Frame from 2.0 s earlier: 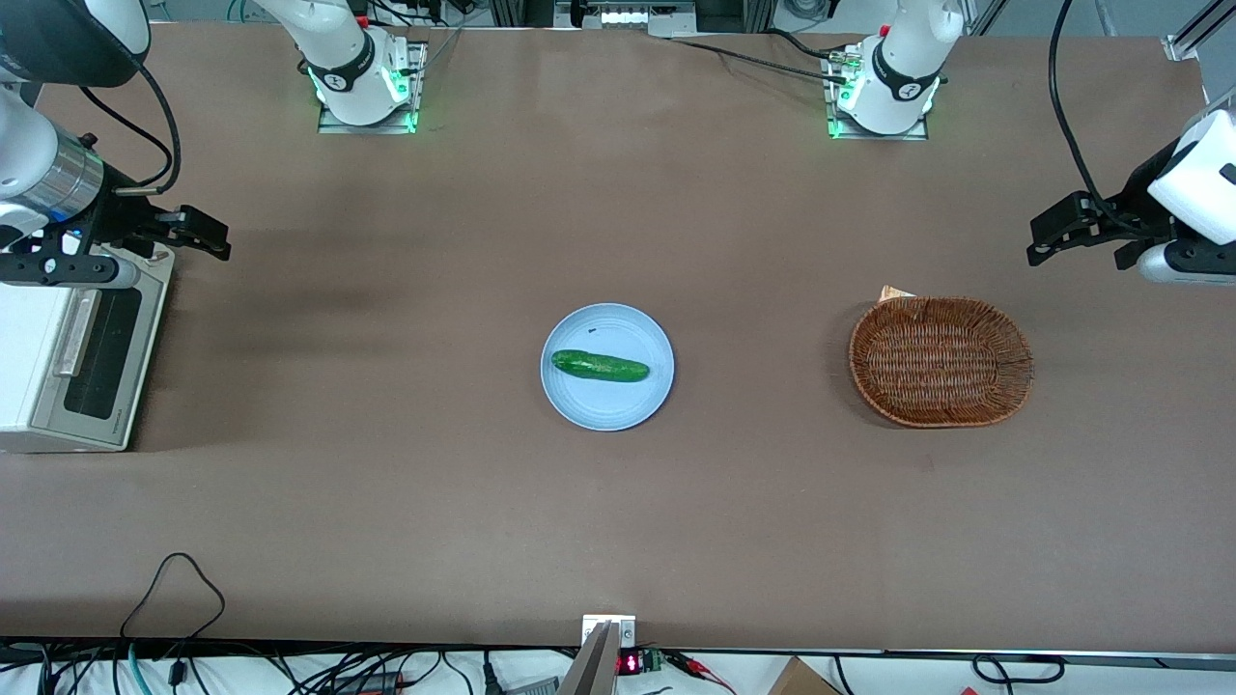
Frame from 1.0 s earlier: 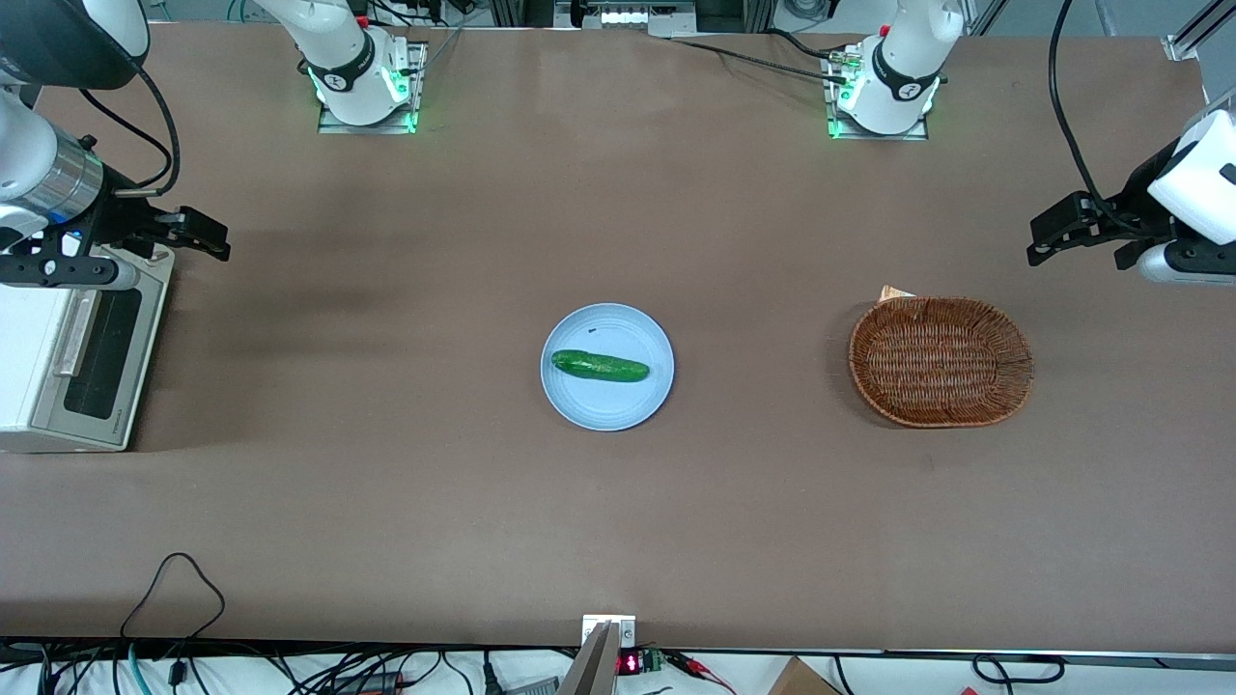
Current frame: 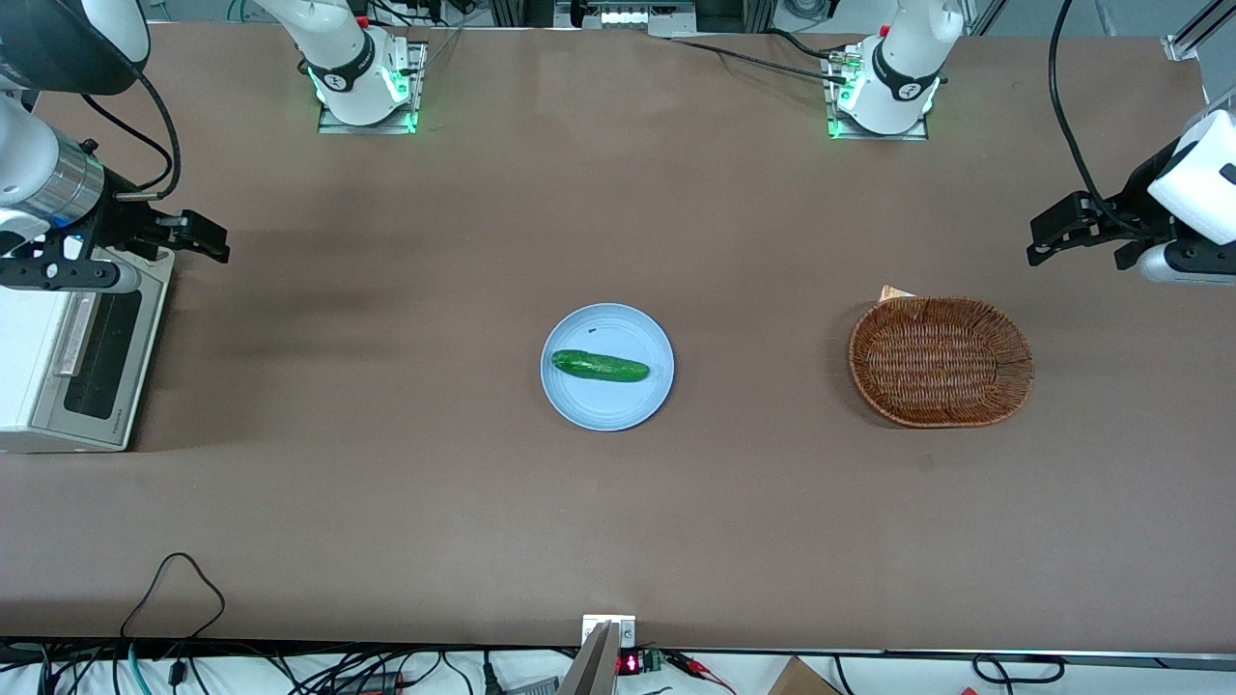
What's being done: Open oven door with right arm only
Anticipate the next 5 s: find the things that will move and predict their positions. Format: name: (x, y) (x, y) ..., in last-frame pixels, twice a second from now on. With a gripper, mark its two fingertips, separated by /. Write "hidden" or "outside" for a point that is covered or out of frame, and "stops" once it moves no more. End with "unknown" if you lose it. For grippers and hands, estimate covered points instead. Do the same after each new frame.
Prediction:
oven door with glass window: (99, 357) (99, 357) (99, 357) (99, 357) (99, 357) (99, 357) (99, 357) (99, 357) (99, 357) (115, 357) (141, 357)
left gripper: (226, 234)/(228, 259) (205, 228)/(205, 263) (178, 239)/(173, 271) (136, 274)/(130, 304) (89, 319)/(82, 346) (73, 328)/(68, 349) (73, 328)/(70, 349) (75, 326)/(71, 347) (75, 326)/(71, 347) (100, 326)/(97, 347) (149, 329)/(146, 351)

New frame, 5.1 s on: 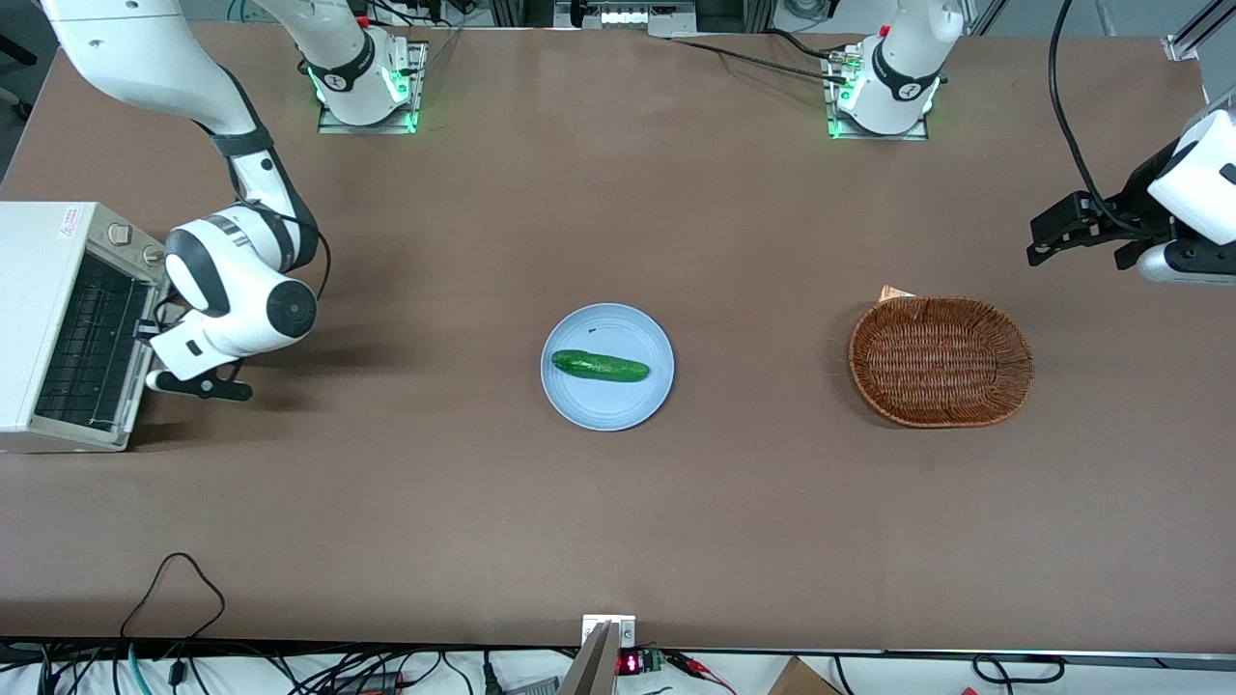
oven door with glass window: (147, 357) (157, 359) (167, 361) (178, 363) stops
left gripper: (160, 330)/(156, 351) (182, 334)/(179, 355) (204, 338)/(201, 358) (226, 342)/(222, 361) (231, 344)/(233, 361) (235, 346)/(244, 361) (240, 343)/(255, 359) (235, 310)/(241, 329) (232, 276)/(233, 293) (238, 250)/(239, 275) (240, 232)/(242, 263)

